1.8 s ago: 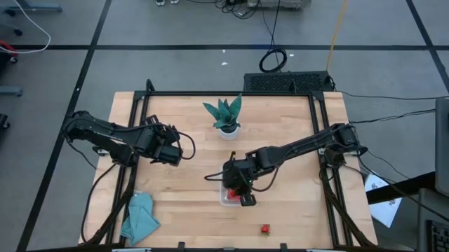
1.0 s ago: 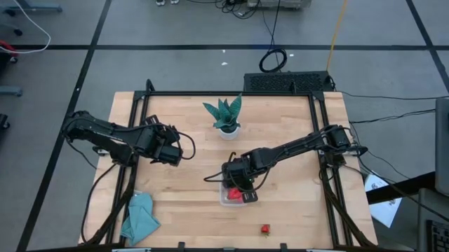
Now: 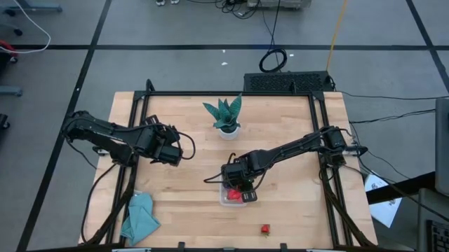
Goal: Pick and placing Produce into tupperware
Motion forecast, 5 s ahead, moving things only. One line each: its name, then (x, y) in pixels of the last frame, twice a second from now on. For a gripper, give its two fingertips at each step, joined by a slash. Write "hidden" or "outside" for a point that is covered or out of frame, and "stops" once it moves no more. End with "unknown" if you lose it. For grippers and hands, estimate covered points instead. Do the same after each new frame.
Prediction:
robot's right gripper: (241, 188)/(240, 184) (241, 188)/(240, 184) (242, 189)/(240, 181) (243, 192)/(242, 184) (261, 219)/(259, 211) (268, 233)/(265, 225) (274, 226)/(269, 220) (273, 227)/(267, 222) (274, 235)/(267, 231) (272, 234)/(264, 228) (272, 231)/(263, 224)

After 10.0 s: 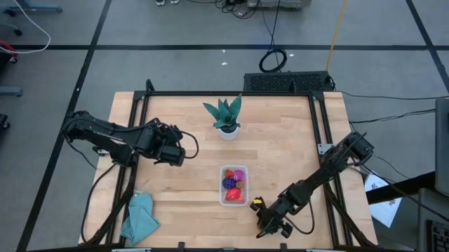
red toy strawberry: hidden (254, 214) (243, 198) (238, 194) hidden hidden hidden hidden hidden hidden hidden
robot's right gripper: (263, 230)/(258, 225) (258, 221)/(253, 216) (242, 201)/(238, 195) (239, 194)/(236, 188) (239, 196)/(236, 190) (234, 191)/(231, 185) (234, 191)/(231, 185) (235, 189)/(232, 183) stops

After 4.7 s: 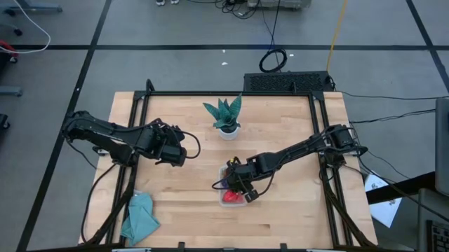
robot's left gripper: (173, 133)/(178, 142) (173, 133)/(178, 142) (172, 133)/(178, 142) (172, 133)/(178, 143) (167, 119)/(173, 129) (165, 127)/(168, 139) (166, 137)/(168, 148) (171, 146)/(172, 157) (173, 140)/(174, 151) stops
robot's right gripper: (235, 189)/(232, 181) (235, 188)/(231, 180) (244, 180)/(240, 171) (264, 172)/(263, 161) (277, 158)/(278, 147) (281, 164)/(280, 154) (289, 161)/(288, 151) (288, 162)/(286, 152) (284, 153)/(284, 144) (285, 149)/(285, 139) (290, 150)/(289, 141)

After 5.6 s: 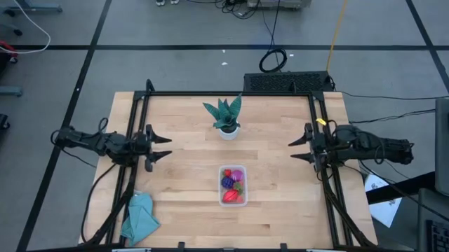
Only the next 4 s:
robot's right gripper: (290, 155)/(288, 146) (295, 154)/(293, 144) (288, 155)/(287, 146) (283, 158)/(282, 149) (281, 158)/(280, 149) stops

